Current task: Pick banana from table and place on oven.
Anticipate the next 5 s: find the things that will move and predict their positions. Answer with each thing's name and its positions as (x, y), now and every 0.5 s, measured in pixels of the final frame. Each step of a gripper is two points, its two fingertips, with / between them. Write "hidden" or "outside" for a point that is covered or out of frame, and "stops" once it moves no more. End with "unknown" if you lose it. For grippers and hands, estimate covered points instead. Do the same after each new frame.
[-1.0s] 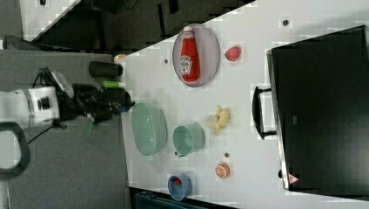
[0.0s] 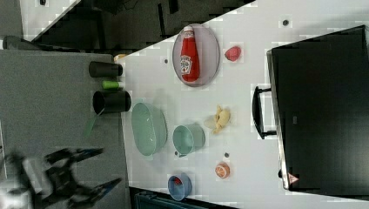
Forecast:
peeled yellow toy banana: (219, 120) (219, 120) (219, 120) (218, 119) (215, 117) (212, 115) (210, 115) (209, 118) stops
black two-finger robot gripper: (103, 150)/(121, 180) (143, 134)/(159, 158) (182, 118)/(197, 137) (197, 115)/(210, 130) (199, 118)/(210, 129) (201, 120)/(210, 127) (187, 119)/(195, 125) (160, 116)/(167, 123) (147, 115)/(154, 124) (206, 128)/(216, 137) (266, 140)/(278, 151)

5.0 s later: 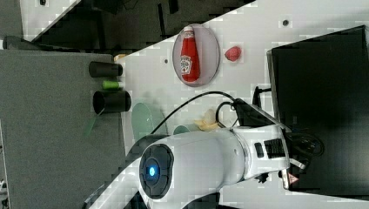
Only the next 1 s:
black two-finger robot gripper: (271, 141)/(283, 152) (259, 130)/(280, 144) (246, 120)/(277, 136)

